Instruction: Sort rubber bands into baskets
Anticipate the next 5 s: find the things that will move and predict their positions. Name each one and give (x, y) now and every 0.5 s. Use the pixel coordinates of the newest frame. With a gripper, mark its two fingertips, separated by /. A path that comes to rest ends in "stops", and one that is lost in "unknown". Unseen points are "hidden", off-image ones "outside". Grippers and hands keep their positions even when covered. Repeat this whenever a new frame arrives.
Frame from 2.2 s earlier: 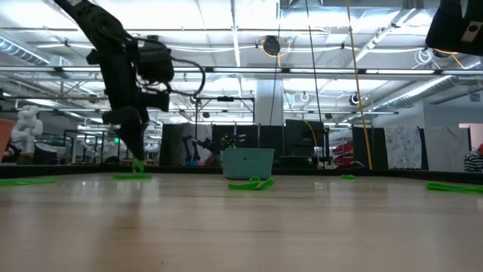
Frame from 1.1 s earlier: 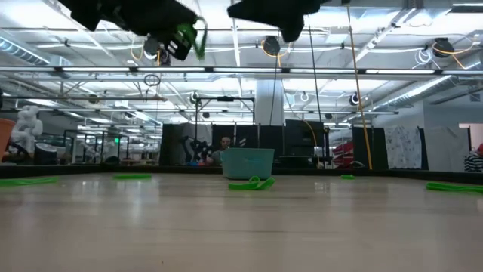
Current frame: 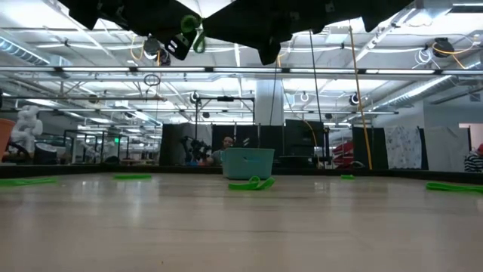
green rubber band: (194, 33) (208, 36) hidden hidden hidden hidden hidden hidden hidden hidden hidden
green rubber band: (252, 184) (252, 184) (252, 184) (252, 184) (252, 184) (252, 184) (252, 184) (252, 184) (253, 178) (257, 152) (257, 71)
robot's left gripper: (198, 21)/(198, 21) (208, 38)/(199, 27) (192, 96)/(182, 88) (196, 96)/(186, 88) (194, 98)/(184, 89) (183, 104)/(172, 96) (148, 140)/(147, 141) (220, 139)/(213, 134) (254, 191)/(253, 195) (257, 191)/(257, 192) (269, 32)/(269, 32)
robot's right gripper: (207, 28)/(209, 33) (212, 33)/(212, 33) outside outside outside outside outside outside outside outside/(468, 37) outside/(349, 8)

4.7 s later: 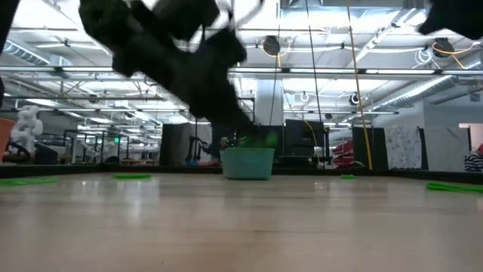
green rubber band: (258, 141) (257, 25) (255, 20) (254, 15) (255, 11) (340, 5) hidden hidden hidden hidden hidden
green rubber band: (26, 181) (26, 181) (26, 181) (26, 181) (26, 181) (26, 181) (26, 181) (26, 181) (26, 181) (26, 181) (52, 155)
robot's left gripper: (262, 148)/(262, 148) (262, 11)/(262, 11) outside outside (264, 1)/outside (217, 59)/(192, 33) (75, 135)/(52, 128) (43, 156)/(21, 158) (48, 157)/(31, 161) (14, 176)/outside outside
robot's right gripper: (434, 7)/(421, 32) outside outside/(270, 1) outside outside outside outside outside outside outside outside

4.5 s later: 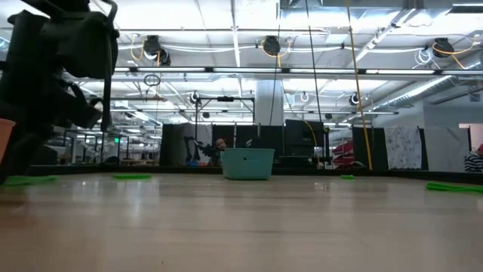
green rubber band: (26, 181) (52, 155) (77, 129) (119, 93) (185, 43) (240, 3) (246, 3) (252, 2) (249, 2) hidden hidden
robot's left gripper: (14, 176)/outside outside (53, 150)/(53, 150) (134, 66)/(134, 66) (219, 0)/(219, 0) outside outside outside outside (255, 18)/outside (307, 75)/(308, 62)

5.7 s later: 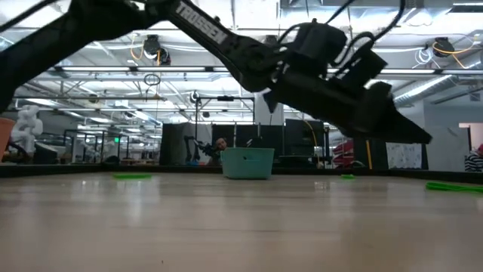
robot's left gripper: (414, 138)/(429, 138) (443, 161)/(463, 162) (444, 187)/(464, 189) (447, 190)/(451, 190) (476, 167)/(476, 167) outside outside outside outside (340, 64)/(333, 65) (214, 30)/(208, 21)
robot's right gripper: outside outside outside outside outside outside outside outside outside outside (377, 78)/(383, 78)

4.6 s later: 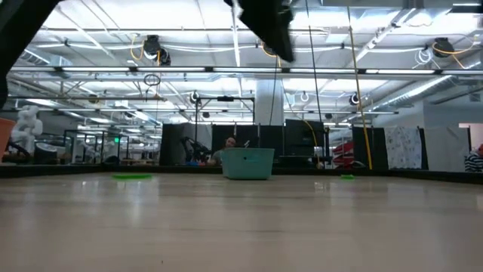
green rubber band: (347, 177) (347, 177) (347, 177) (345, 177) (343, 177) (343, 177) (343, 176) (341, 173) (324, 150) (296, 112) (269, 75)
robot's left gripper: (299, 63)/(292, 60) (204, 28)/(199, 17) (193, 39)/(187, 25) (191, 29)/(183, 13) (191, 24)/(181, 7) (195, 19)/(187, 2) (194, 19)/(186, 1) (193, 12)/outside (215, 15)/outside (256, 54)/(256, 49) (271, 54)/(272, 51)
robot's right gripper: outside (368, 91)/(376, 93) (344, 150)/(355, 151) (346, 181)/(356, 180) (349, 178)/(350, 178) (336, 167)/(341, 167) (334, 175)/(348, 175) (342, 179)/(344, 179) (310, 114)/(310, 114) (287, 63)/(287, 63) (277, 53)/(277, 53)

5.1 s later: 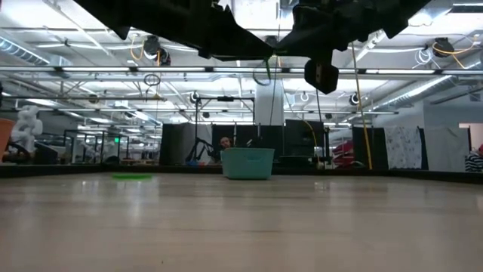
green rubber band: (263, 67) (257, 60) (260, 43) (264, 21) (349, 17) hidden hidden hidden hidden hidden hidden
robot's left gripper: (271, 54)/(272, 51) (271, 55)/(272, 53) (271, 53)/(272, 52) (274, 31)/(274, 31) outside outside outside outside outside (239, 82)/(216, 81) (152, 99)/(147, 100)
robot's right gripper: (277, 53)/(277, 53) (272, 44)/(272, 44) (273, 44)/(273, 45) (284, 58)/(287, 79) (325, 90)/(330, 109) (356, 109)/(362, 121) (356, 109)/(362, 120) (356, 109)/(363, 120) (355, 109)/(362, 120) (321, 88)/(328, 101) (276, 35)/(281, 53)

